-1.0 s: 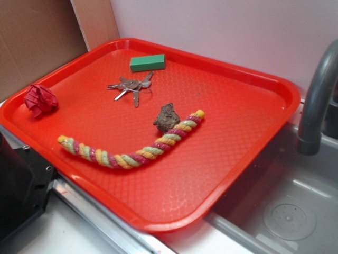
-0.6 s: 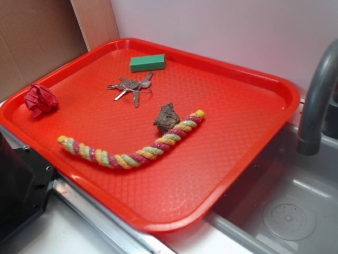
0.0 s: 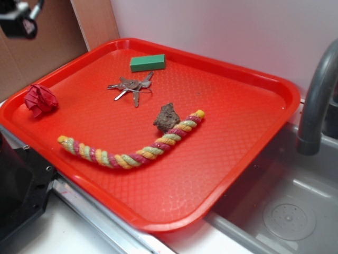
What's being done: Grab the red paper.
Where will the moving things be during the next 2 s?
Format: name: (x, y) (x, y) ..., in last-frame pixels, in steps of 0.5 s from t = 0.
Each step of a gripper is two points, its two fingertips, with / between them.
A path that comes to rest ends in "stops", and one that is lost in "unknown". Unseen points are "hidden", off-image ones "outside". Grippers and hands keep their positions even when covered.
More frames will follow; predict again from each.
crumpled red paper: (41, 101) (41, 101) (41, 101) (40, 95) (39, 89)
robot's right gripper: outside/(21, 35) (6, 83)/(44, 85) (30, 103)/(65, 106) (39, 99)/(66, 103) (39, 92)/(55, 97)

